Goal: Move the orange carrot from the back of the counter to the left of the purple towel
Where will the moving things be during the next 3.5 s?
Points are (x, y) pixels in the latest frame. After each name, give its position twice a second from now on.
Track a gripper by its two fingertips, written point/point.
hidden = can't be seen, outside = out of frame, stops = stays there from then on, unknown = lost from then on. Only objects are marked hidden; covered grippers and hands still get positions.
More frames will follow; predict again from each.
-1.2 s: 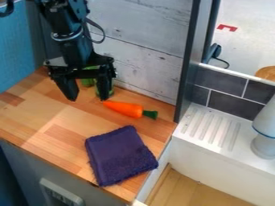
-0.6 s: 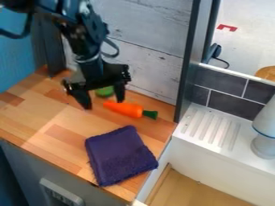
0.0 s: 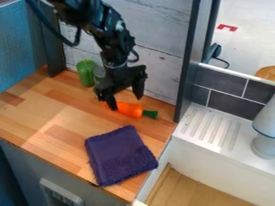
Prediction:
orange toy carrot: (130, 110) (132, 109) (136, 107) (124, 95) (91, 77) (77, 92) (63, 108) (52, 121)
black robot gripper: (114, 110)/(139, 99) (126, 112)/(147, 102) (130, 116)/(146, 107) (120, 109)/(134, 97) (89, 92)/(106, 78) (74, 107)/(92, 93) (58, 122)/(78, 109) (45, 134)/(66, 121)

